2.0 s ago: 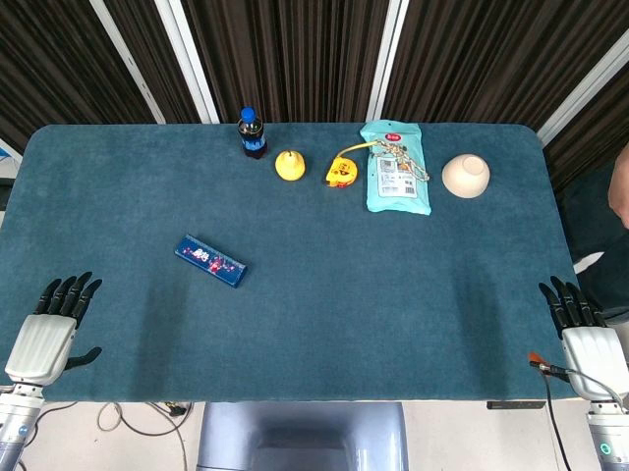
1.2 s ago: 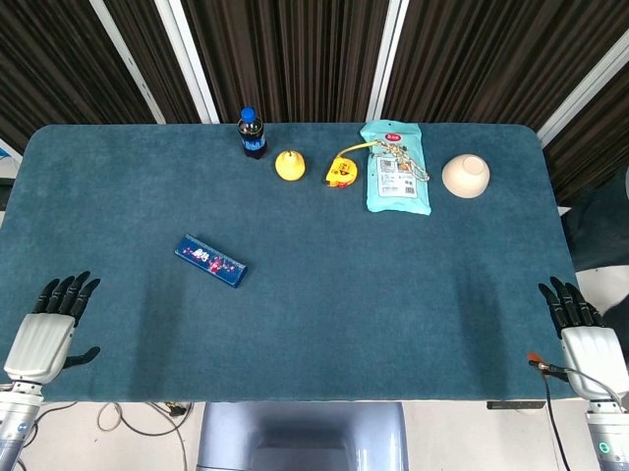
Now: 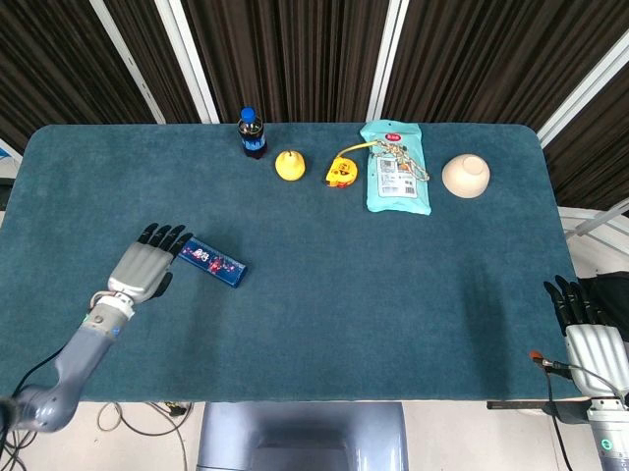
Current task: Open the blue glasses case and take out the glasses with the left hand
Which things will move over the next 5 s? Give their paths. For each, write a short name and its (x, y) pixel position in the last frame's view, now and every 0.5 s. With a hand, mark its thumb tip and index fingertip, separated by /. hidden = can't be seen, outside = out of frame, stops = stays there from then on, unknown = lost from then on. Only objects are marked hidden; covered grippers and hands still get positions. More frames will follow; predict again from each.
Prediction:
left robot hand: (171, 274)/(192, 235) (190, 270)/(212, 234) (191, 271)/(210, 238) (174, 276)/(192, 240) (177, 278)/(193, 231) (180, 277)/(197, 231) (184, 276)/(201, 232) (185, 275)/(202, 233) (185, 274)/(201, 233) (183, 272)/(200, 231) (180, 263)/(195, 225)

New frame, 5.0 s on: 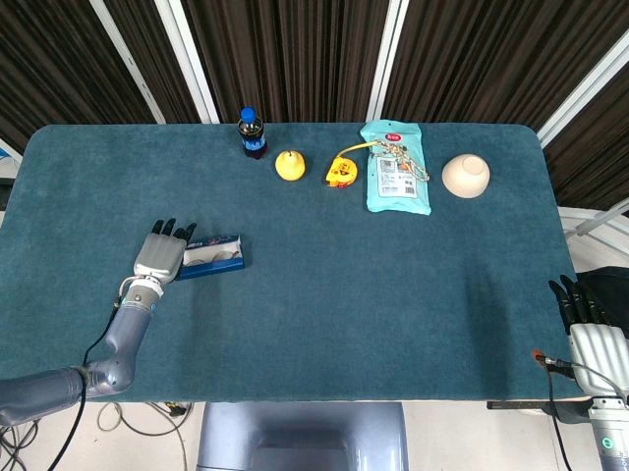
blue glasses case: (208, 257) (208, 248) (208, 247) (208, 247) (202, 251) (198, 269) (203, 286) (204, 289) (204, 289) (200, 296) (190, 310)
wire-frame glasses: (210, 261) (210, 261) (210, 261) (210, 261) (208, 264) (211, 272) (218, 280) (220, 283) (220, 283) (212, 286) (195, 292)
left robot hand: (180, 263)/(195, 225) (176, 256)/(187, 219) (172, 273)/(188, 231) (167, 293)/(183, 259) (168, 300)/(181, 272) (186, 317)/(199, 291) (213, 325)/(229, 298) (222, 300)/(243, 264) (218, 287)/(239, 255) (199, 288)/(216, 261) (170, 295)/(185, 268)

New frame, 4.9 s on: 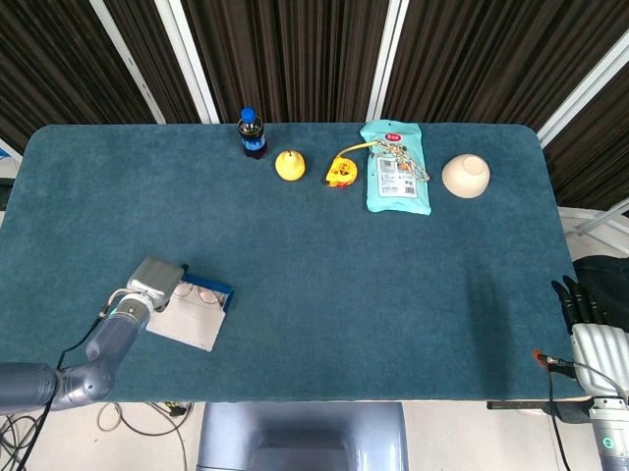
blue glasses case: (191, 309) (190, 312) (190, 312) (190, 312) (189, 311) (187, 304) (184, 288) (180, 283) (176, 283) stops
wire-frame glasses: (196, 291) (191, 295) (191, 295) (191, 295) (191, 294) (191, 287) (189, 272) (185, 270) stops
left robot hand: (171, 295)/(187, 268) (167, 295)/(179, 266) (187, 292)/(197, 267) (190, 291)/(199, 268) (188, 288)/(197, 269) (187, 281)/(196, 261) (186, 269)/(194, 246) (182, 266)/(191, 240) (177, 266)/(186, 240) stops

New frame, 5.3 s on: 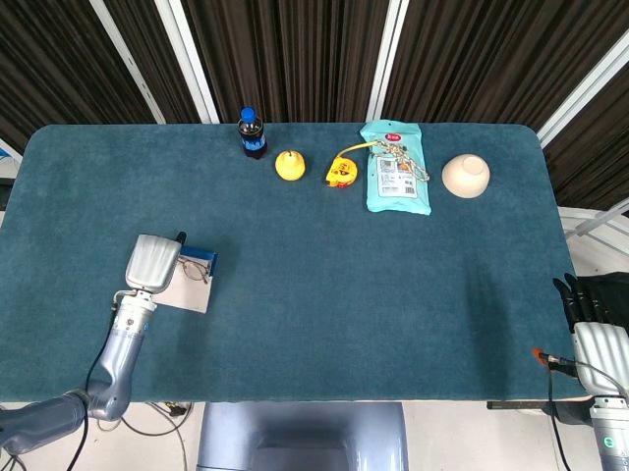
wire-frame glasses: (181, 267) (182, 289) (181, 306) (181, 306) (181, 306) (181, 306) (181, 306) (181, 306) (182, 307) (197, 307) (251, 306)
left robot hand: (175, 260)/(183, 235) (176, 261)/(185, 235) (175, 262)/(182, 230) (173, 272)/(177, 240) (162, 297)/(165, 277) (168, 306)/(171, 289) (178, 305)/(180, 291) (180, 305)/(182, 293) (181, 306)/(183, 295) (196, 306)/(198, 295) (249, 306)/(253, 293)

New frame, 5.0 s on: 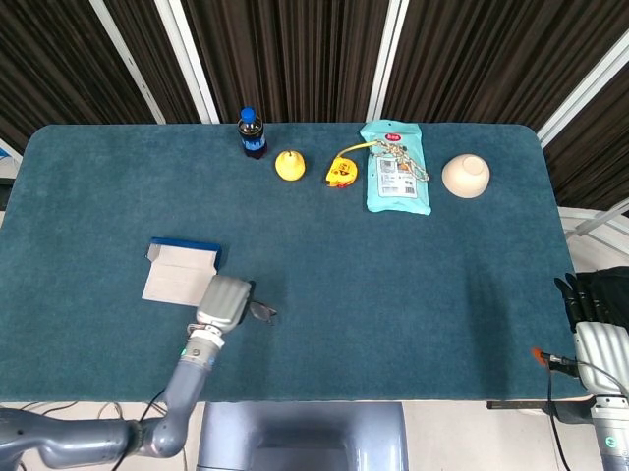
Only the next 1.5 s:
wire-frame glasses: (249, 307) (275, 295) stops
left robot hand: (247, 307)/(251, 293) (273, 298)/(278, 280) (250, 296)/(255, 261) (141, 309)/(143, 249)

